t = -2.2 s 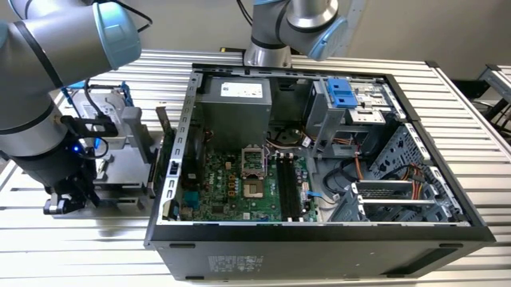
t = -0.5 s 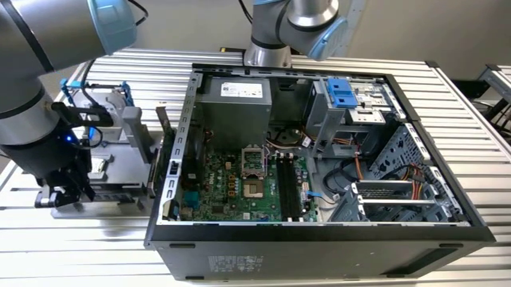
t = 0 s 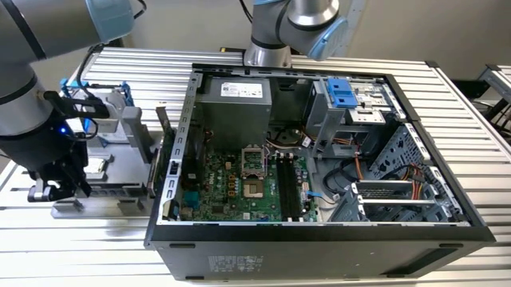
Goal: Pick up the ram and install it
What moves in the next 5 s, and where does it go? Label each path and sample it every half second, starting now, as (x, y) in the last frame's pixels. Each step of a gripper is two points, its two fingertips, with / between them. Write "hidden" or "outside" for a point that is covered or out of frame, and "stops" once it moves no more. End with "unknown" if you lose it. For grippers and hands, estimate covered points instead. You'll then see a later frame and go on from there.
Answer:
RAM stick: (91, 191) (89, 189) (86, 187) (84, 183) (81, 180) (79, 177) (76, 173) (73, 170) (70, 166) (67, 163) (65, 161)
black robot gripper: (88, 194)/(89, 190) (86, 190)/(87, 186) (83, 187)/(85, 183) (81, 184)/(82, 180) (78, 181)/(80, 177) (75, 178)/(77, 174) (72, 174)/(74, 170) (69, 171)/(71, 167) (66, 167)/(67, 163) (64, 164)/(65, 160) (61, 162)/(63, 158)

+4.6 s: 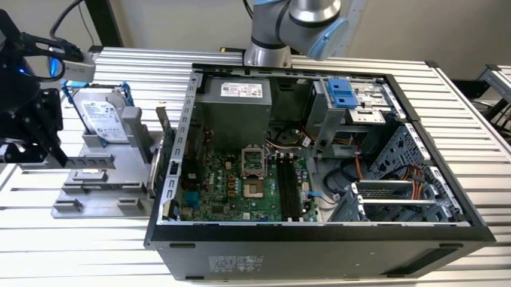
RAM stick: (66, 163) (64, 161) (62, 158) (59, 154) (56, 150) (53, 146) (50, 142) (44, 137) (38, 131) (35, 126) (32, 124)
black robot gripper: (63, 163)/(65, 159) (61, 161)/(63, 157) (59, 159)/(60, 155) (55, 155)/(57, 151) (52, 151)/(54, 147) (49, 147)/(50, 143) (46, 143)/(47, 139) (41, 137)/(42, 133) (36, 132)/(37, 128) (32, 127)/(33, 123) (29, 124)/(30, 120)

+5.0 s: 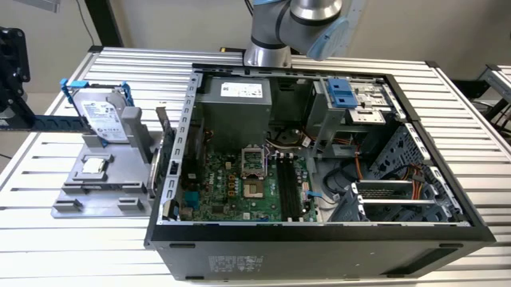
RAM stick: (32, 124) (33, 124) (38, 124) (48, 124) (58, 124) (66, 124) (73, 124) (81, 124) (89, 124) (95, 124) (101, 124)
black robot gripper: (29, 124)/(30, 120) (30, 124)/(32, 120) (35, 124)/(37, 121) (45, 125)/(47, 121) (55, 125)/(57, 121) (63, 125)/(64, 121) (70, 126)/(72, 122) (78, 126)/(79, 122) (85, 126)/(87, 122) (93, 126)/(94, 122) (99, 126)/(100, 122)

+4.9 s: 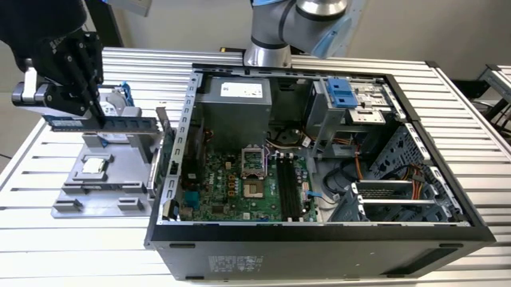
RAM stick: (101, 124) (105, 124) (107, 124) (111, 124) (116, 125) (121, 125) (127, 125) (133, 125) (139, 125) (145, 125) (151, 125)
black robot gripper: (98, 126)/(100, 122) (102, 126)/(103, 122) (104, 126)/(106, 122) (108, 126)/(109, 122) (113, 126)/(114, 122) (118, 126)/(120, 122) (124, 127)/(126, 123) (130, 127)/(132, 123) (136, 127)/(138, 123) (142, 127)/(143, 123) (148, 127)/(149, 123)

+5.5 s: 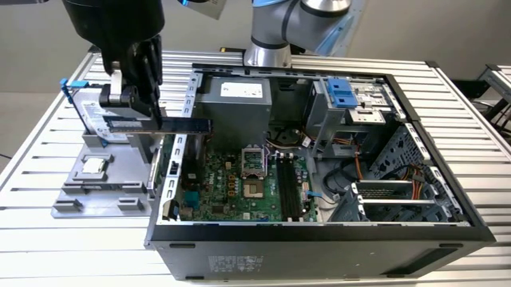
RAM stick: (157, 125) (164, 125) (171, 125) (178, 125) (185, 125) (191, 125) (197, 125) (203, 125) (208, 125) (212, 125) (217, 125)
black robot gripper: (154, 127)/(156, 123) (160, 127)/(162, 123) (166, 128)/(168, 124) (173, 128)/(175, 124) (179, 128)/(181, 124) (185, 128)/(187, 124) (191, 128)/(193, 124) (197, 128)/(198, 124) (202, 128)/(203, 124) (207, 128)/(208, 124) (212, 128)/(213, 124)

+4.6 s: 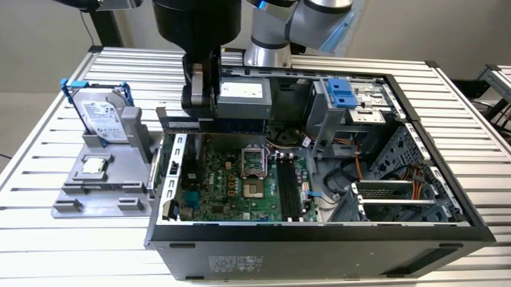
RAM stick: (213, 125) (218, 125) (223, 125) (228, 125) (232, 125) (236, 125) (240, 125) (244, 125) (248, 126) (252, 126) (257, 126)
black robot gripper: (208, 128)/(209, 124) (213, 128)/(214, 124) (218, 128)/(219, 124) (223, 128)/(224, 124) (227, 128)/(228, 124) (232, 128)/(232, 124) (236, 128)/(236, 124) (240, 128)/(241, 124) (244, 128)/(245, 124) (249, 128)/(249, 124) (253, 128)/(253, 124)

